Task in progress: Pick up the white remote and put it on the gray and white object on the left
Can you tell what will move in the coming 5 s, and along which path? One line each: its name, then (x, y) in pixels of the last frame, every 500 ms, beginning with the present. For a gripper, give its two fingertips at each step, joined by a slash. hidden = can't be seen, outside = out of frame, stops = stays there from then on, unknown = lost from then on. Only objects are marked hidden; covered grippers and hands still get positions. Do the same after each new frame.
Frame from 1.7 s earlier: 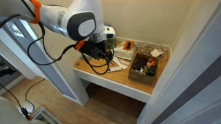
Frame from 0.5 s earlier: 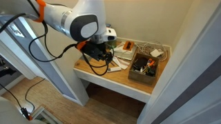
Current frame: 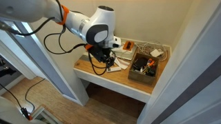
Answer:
gripper: (109, 68)/(101, 60) (111, 70)/(106, 63) (112, 69)/(106, 62) (112, 69)/(107, 63) (114, 71)/(110, 65) (115, 72)/(111, 66) (115, 72)/(112, 67) (115, 71)/(113, 68) (115, 71)/(113, 68) (115, 72)/(111, 66) (114, 72)/(110, 66)

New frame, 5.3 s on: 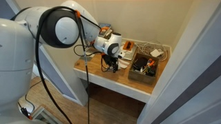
white remote: (114, 69) (114, 69) (112, 69) (109, 65) (104, 60) (98, 56) (94, 54) (92, 54) (89, 54) (87, 54) (86, 54)
gripper: (114, 72)/(111, 67) (115, 73)/(111, 67) (113, 71)/(111, 67) (111, 71)/(110, 69) (109, 64)/(106, 62) (98, 56)/(95, 55) (98, 56)/(94, 54) (93, 54)/(89, 53) (91, 53)/(86, 52) (88, 54)/(84, 52) (87, 55)/(84, 54)

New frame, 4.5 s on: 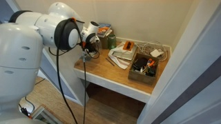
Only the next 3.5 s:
gripper: (88, 54)/(84, 52) (87, 55)/(84, 54) (87, 56)/(83, 54) (88, 56)/(82, 53) (89, 53)/(82, 50) (91, 55)/(83, 52) (95, 55)/(86, 54) (100, 51)/(91, 52)

